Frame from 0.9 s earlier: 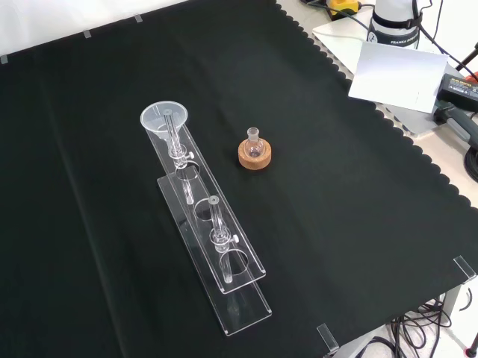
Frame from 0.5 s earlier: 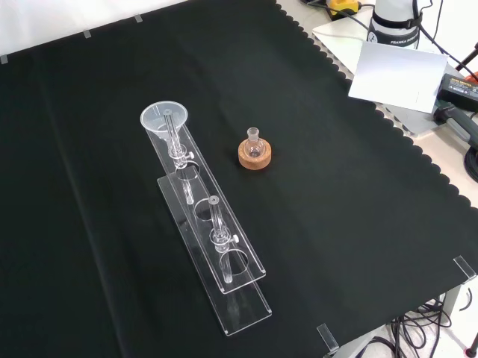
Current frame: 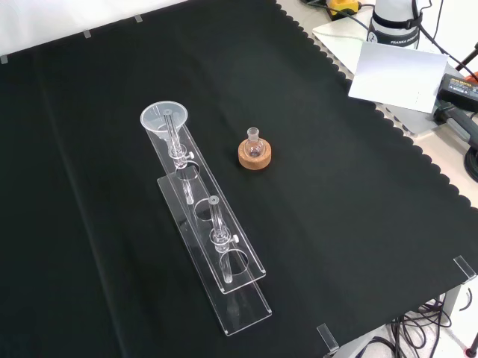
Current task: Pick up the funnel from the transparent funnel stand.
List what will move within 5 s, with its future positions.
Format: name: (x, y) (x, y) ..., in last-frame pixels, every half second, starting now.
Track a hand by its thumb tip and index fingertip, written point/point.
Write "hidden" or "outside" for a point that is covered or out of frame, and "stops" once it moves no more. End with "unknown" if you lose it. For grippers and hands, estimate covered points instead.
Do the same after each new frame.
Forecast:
five-fingered robot hand: outside outside outside (211, 18)/(152, 8) (204, 55)/(141, 45) (214, 80)/(145, 75) (213, 103)/(143, 103) (206, 114)/(136, 116) (200, 124)/(131, 128) (198, 132)/(130, 137) (195, 134)/(132, 139)

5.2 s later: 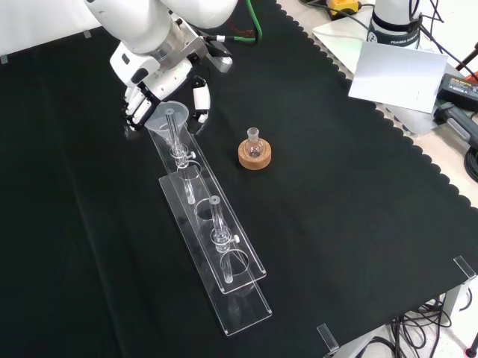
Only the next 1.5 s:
translucent plastic funnel: (166, 125) (168, 122) (169, 109) (177, 80)
five-fingered robot hand: (193, 134)/(133, 139) (191, 133)/(136, 135) (191, 121)/(137, 118) (201, 93)/(145, 86)

